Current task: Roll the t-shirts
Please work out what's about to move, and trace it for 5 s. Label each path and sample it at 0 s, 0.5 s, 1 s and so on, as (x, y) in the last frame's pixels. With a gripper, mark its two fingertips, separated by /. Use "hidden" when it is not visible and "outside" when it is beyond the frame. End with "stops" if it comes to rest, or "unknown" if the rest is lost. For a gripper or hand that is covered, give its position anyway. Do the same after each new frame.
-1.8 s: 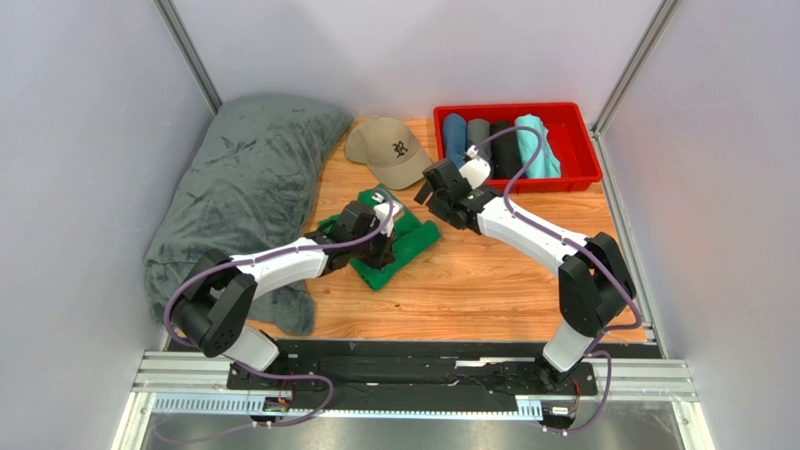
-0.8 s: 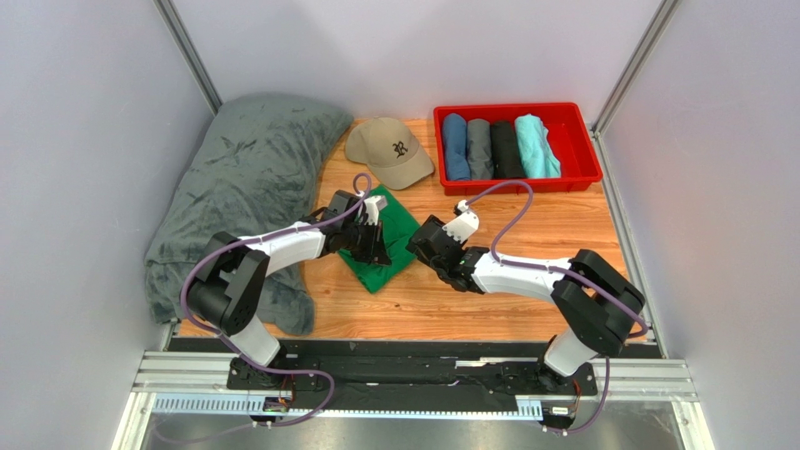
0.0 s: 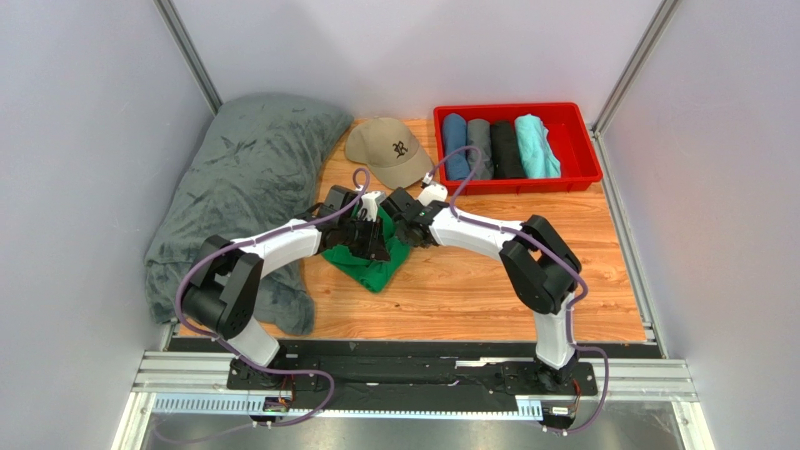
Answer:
green t-shirt: (371, 241) (376, 240) (380, 239) (380, 239) (380, 238) (376, 238) (368, 241) (361, 243) (356, 245) (372, 244) (396, 245)
robot's left gripper: (388, 259)/(389, 259) (370, 225)/(383, 234) (400, 254)/(409, 272) (412, 253)/(421, 273) (412, 258)/(413, 261) (404, 259)/(404, 259) (388, 255)/(388, 255) (383, 255)/(383, 255) (382, 257)/(382, 257) (376, 252)/(385, 252) (370, 230)/(382, 237)
robot's right gripper: (409, 235)/(409, 235) (424, 237)/(425, 237) (424, 236)/(425, 236) (424, 236)/(426, 236) (424, 237)/(426, 237) (416, 225)/(443, 235) (419, 194)/(442, 211) (396, 227)/(419, 239) (390, 228)/(402, 234) (412, 232)/(413, 232) (445, 236)/(446, 236)

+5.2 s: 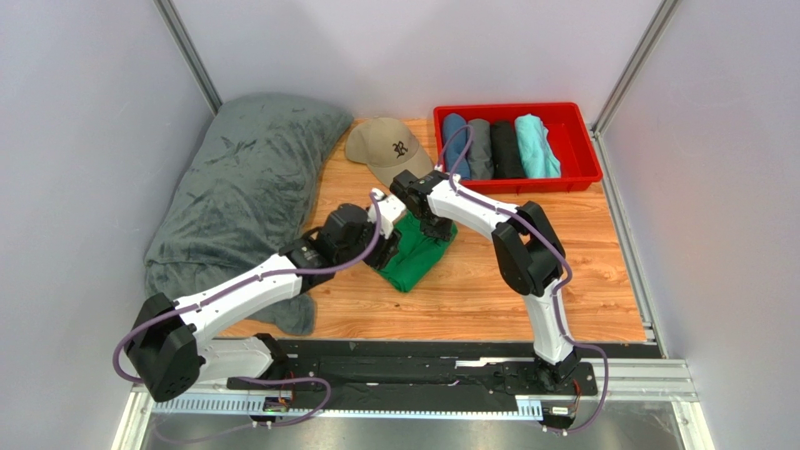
green t-shirt: (404, 245) (405, 244) (405, 244) (405, 244) (404, 243) (401, 237) (394, 240) (389, 241) (384, 245) (390, 245) (397, 246)
robot's left gripper: (384, 238)/(397, 250) (407, 253)/(421, 280) (426, 245)/(439, 272) (423, 244)/(437, 264) (424, 256)/(424, 256) (415, 252)/(415, 252) (409, 250)/(409, 250) (407, 252)/(407, 252) (406, 254)/(406, 254) (378, 240)/(390, 244) (399, 243)/(414, 259)
robot's right gripper: (445, 237)/(446, 237) (445, 237)/(446, 237) (445, 238)/(446, 238) (445, 238)/(446, 238) (445, 238)/(445, 238) (428, 200)/(459, 217) (434, 207)/(457, 228) (415, 221)/(434, 239) (415, 228)/(420, 232) (421, 227)/(424, 227) (424, 228)/(427, 229)

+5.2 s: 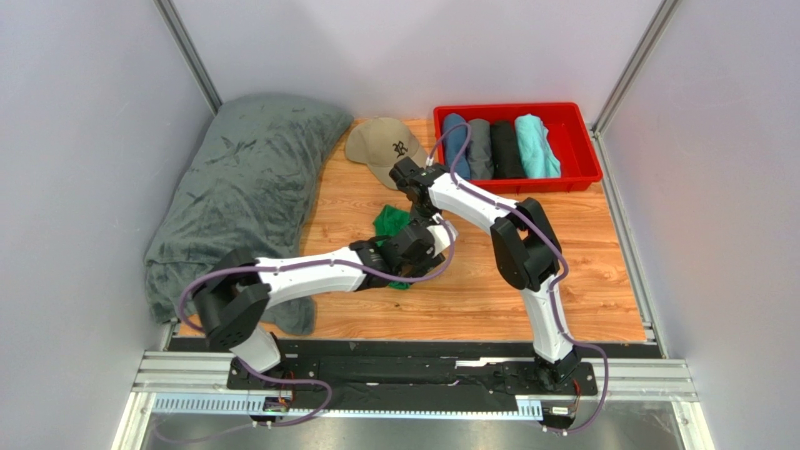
green t-shirt: (399, 246) (400, 248) (399, 248) (393, 249) (385, 253) (384, 255) (393, 258) (413, 260) stops
robot's left gripper: (404, 245)/(419, 263) (412, 236)/(427, 256) (409, 242)/(425, 262) (407, 263)/(407, 263) (395, 257)/(395, 257) (394, 258)/(394, 258) (385, 248)/(400, 253) (396, 241)/(409, 256) (412, 253)/(422, 282) (415, 250)/(422, 277) (417, 264)/(417, 264)
robot's right gripper: (426, 230)/(429, 230) (426, 230)/(429, 230) (427, 230)/(429, 230) (412, 226)/(431, 233) (415, 202)/(434, 215) (397, 226)/(414, 235) (418, 232)/(419, 232) (445, 247)/(446, 248) (445, 245)/(447, 247) (445, 245)/(446, 247) (437, 238)/(452, 252)

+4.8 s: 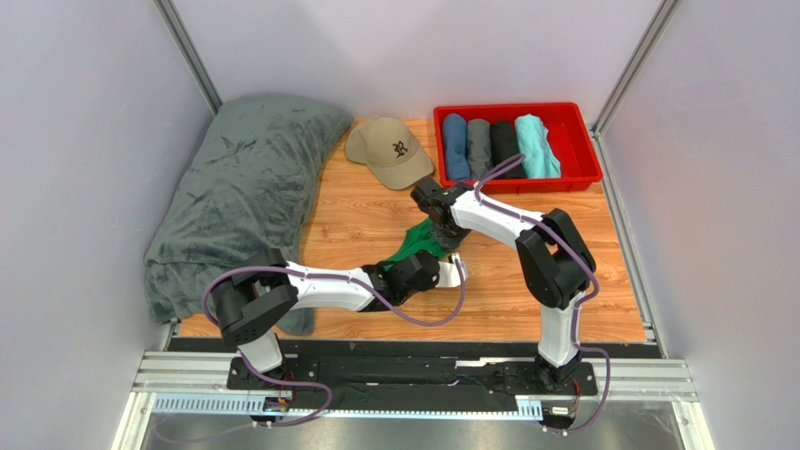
green t-shirt: (415, 257) (409, 257) (406, 255) (405, 255) (405, 255) (404, 255) (399, 255) (403, 248) (426, 233) (470, 169) (524, 138)
robot's left gripper: (418, 263)/(418, 263) (409, 263)/(409, 263) (410, 263)/(410, 263) (407, 261)/(407, 261) (406, 261)/(406, 261) (404, 260)/(404, 260) (397, 259)/(402, 261) (379, 250)/(386, 252) (353, 222)/(359, 225) (343, 212)/(349, 215) (349, 198)/(355, 200)
robot's right gripper: (442, 243)/(447, 248) (442, 210)/(466, 235) (433, 233)/(458, 256) (423, 242)/(445, 262) (415, 247)/(435, 265) (407, 244)/(418, 257) (409, 246)/(411, 249) (409, 236)/(414, 237) (425, 220)/(430, 220) (470, 154)/(475, 154) (527, 127)/(531, 127)

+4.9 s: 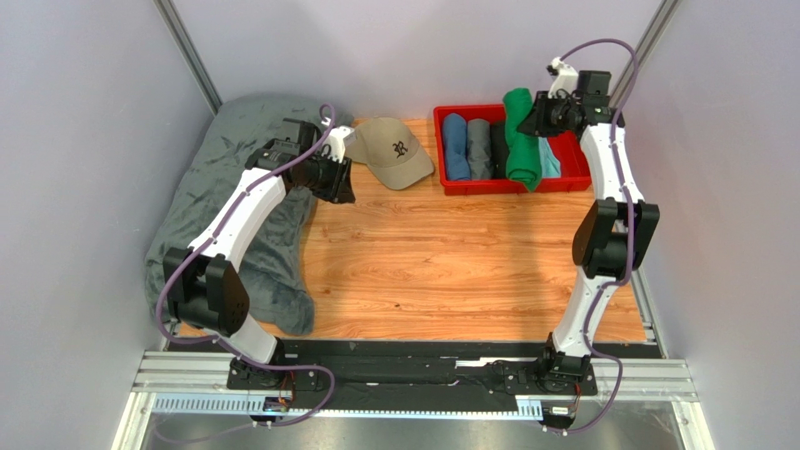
green t-shirt: (521, 139) (548, 131) (552, 130) (552, 133) (562, 137) (567, 139) (562, 143) stops
robot's right gripper: (521, 128)/(525, 128) (552, 120)/(556, 121) (557, 122)/(560, 122) (554, 127)/(558, 128) (566, 133)/(570, 134) (571, 137)/(576, 137) (564, 143)/(568, 143) (562, 145)/(566, 144) (564, 145)/(569, 145) (558, 146)/(578, 143) (558, 145)/(580, 142)

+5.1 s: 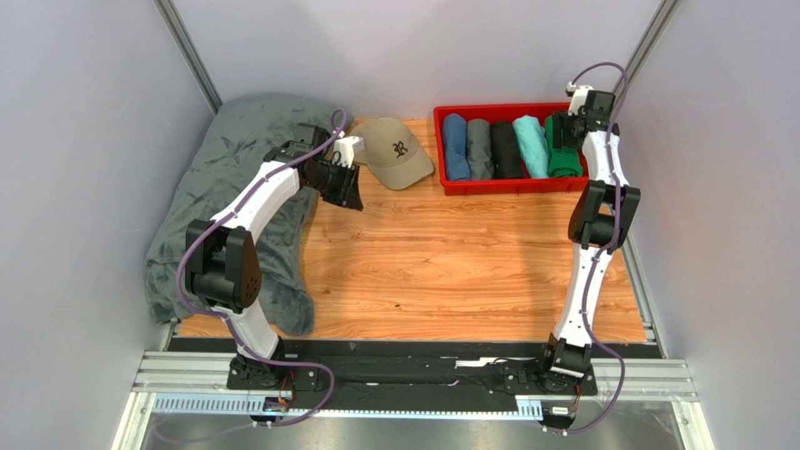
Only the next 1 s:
robot's left gripper: (357, 207)/(362, 208) (356, 206)/(361, 208) (336, 193)/(350, 199)
robot's right gripper: (559, 143)/(581, 140) (563, 130)/(588, 128) (532, 123)/(569, 127)

